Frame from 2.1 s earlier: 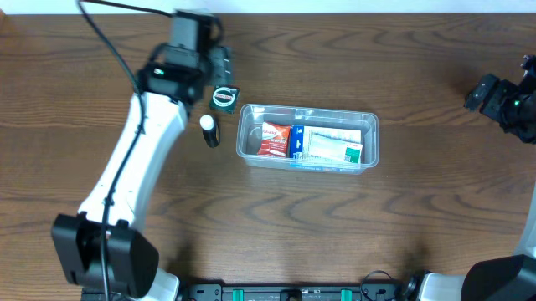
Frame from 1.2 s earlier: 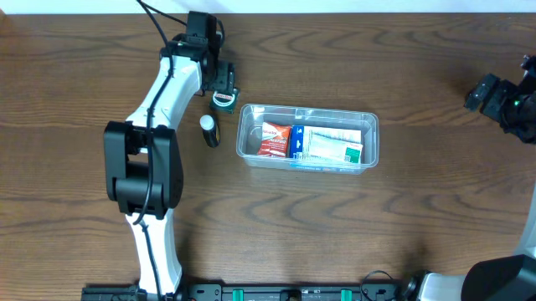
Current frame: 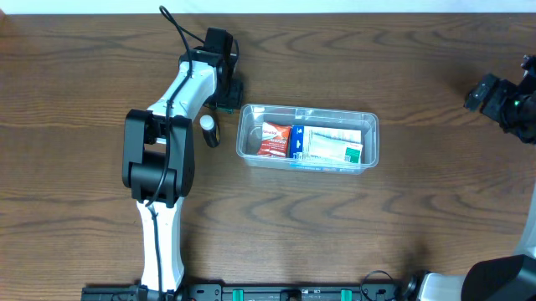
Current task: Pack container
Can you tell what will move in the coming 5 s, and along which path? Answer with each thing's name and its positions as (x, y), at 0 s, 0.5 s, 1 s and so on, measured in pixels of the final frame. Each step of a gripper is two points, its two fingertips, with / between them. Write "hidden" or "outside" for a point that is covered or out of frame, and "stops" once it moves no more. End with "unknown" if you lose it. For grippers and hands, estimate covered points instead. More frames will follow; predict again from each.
small dark green box with round white logo: (224, 99) (222, 97) (214, 89) (256, 111) (277, 125) (278, 134) (279, 137) stops
robot's left gripper: (216, 97)/(238, 101) (214, 97)/(236, 101) (202, 75)/(227, 77) (250, 106)/(276, 110) (269, 118)/(294, 123) (271, 133)/(294, 136) (273, 135)/(296, 138) (270, 134)/(299, 137) (266, 126)/(299, 132) (204, 89)/(243, 91) (189, 111)/(223, 109)

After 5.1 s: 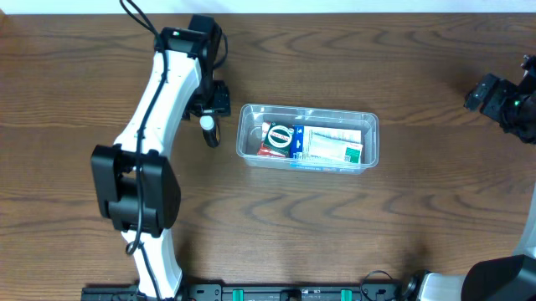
dark bottle with white cap: (210, 131) (210, 131) (211, 131) hidden hidden hidden (258, 127) (255, 126) (252, 132) (255, 132) (260, 131)
robot's left gripper: (193, 116)/(223, 114) (200, 122)/(223, 120) (206, 126)/(218, 125) (208, 126)/(217, 125) (211, 102)/(222, 101) (251, 109)/(263, 110) (255, 120)/(266, 121) (252, 117)/(262, 119) (249, 129)/(259, 130) (260, 130)/(270, 131) (261, 126)/(271, 128)

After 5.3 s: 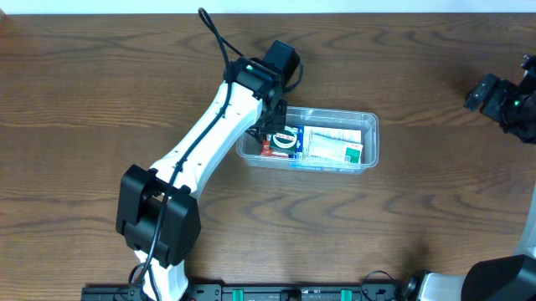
dark bottle with white cap: (262, 130) (252, 129) (251, 132) stops
robot's left gripper: (260, 124)/(270, 125) (249, 119)/(259, 119) (245, 129)/(261, 129) (239, 130)/(267, 131) (198, 130)/(247, 134) (135, 186)/(190, 180) (167, 202)/(210, 198) (158, 191)/(202, 185) (148, 171)/(192, 165) (162, 172)/(205, 175) (147, 173)/(191, 172)

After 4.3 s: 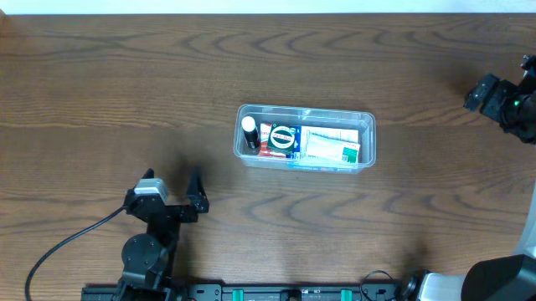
robot's right gripper: (469, 95)/(509, 118) (469, 95)/(509, 118) (469, 95)/(509, 118) (469, 95)/(509, 118) (469, 95)/(509, 118) (461, 95)/(502, 117) (399, 128)/(446, 129) (375, 166)/(419, 153) (377, 175)/(420, 167) (384, 171)/(430, 164) (384, 171)/(430, 164)

